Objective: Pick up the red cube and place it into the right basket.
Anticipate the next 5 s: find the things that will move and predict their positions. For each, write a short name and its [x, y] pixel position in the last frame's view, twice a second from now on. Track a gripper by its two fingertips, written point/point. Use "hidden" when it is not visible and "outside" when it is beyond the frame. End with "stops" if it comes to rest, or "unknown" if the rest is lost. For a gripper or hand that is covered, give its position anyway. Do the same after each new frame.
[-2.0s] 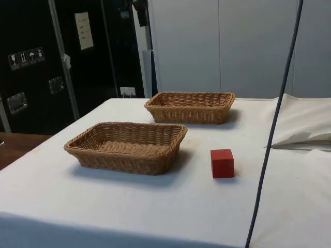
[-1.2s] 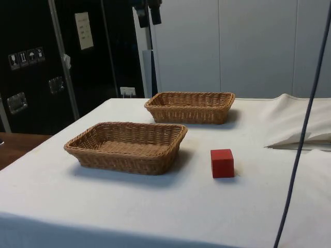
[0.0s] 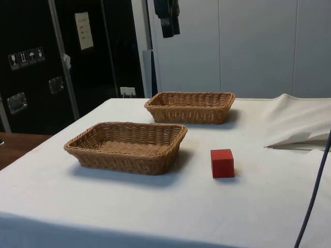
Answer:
red cube: [222, 163] [222, 163] [222, 163] [222, 163] [222, 163] [222, 163] [222, 163] [222, 163] [222, 163] [221, 161] [219, 145]
black two-finger gripper: [168, 37]/[175, 34] [185, 55]/[189, 51] [203, 79]/[204, 73] [212, 103]/[212, 95] [215, 124]/[215, 113] [219, 144]/[218, 131] [221, 162]/[221, 147] [222, 171]/[221, 155] [221, 172]/[221, 159] [220, 170]/[220, 158] [219, 153]/[218, 143]

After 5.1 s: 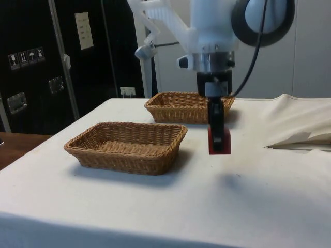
red cube: [219, 141] [215, 120] [208, 114] [200, 107] [196, 102] [193, 97] [193, 96] [193, 96] [195, 92] [195, 96] [194, 103]
black two-finger gripper: [218, 149]/[218, 139] [214, 128]/[214, 119] [206, 121]/[207, 113] [198, 114]/[200, 107] [194, 109]/[195, 102] [190, 103]/[192, 97] [190, 102]/[192, 96] [191, 101]/[193, 96] [193, 98]/[195, 93] [193, 100]/[194, 95] [191, 98]/[194, 92]

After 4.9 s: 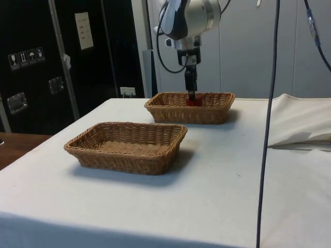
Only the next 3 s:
black two-finger gripper: [192, 100]/[194, 94] [189, 91]/[192, 84] [186, 81]/[189, 75] [178, 75]/[181, 68] [166, 70]/[169, 64] [156, 74]/[160, 67] [151, 79]/[156, 71]

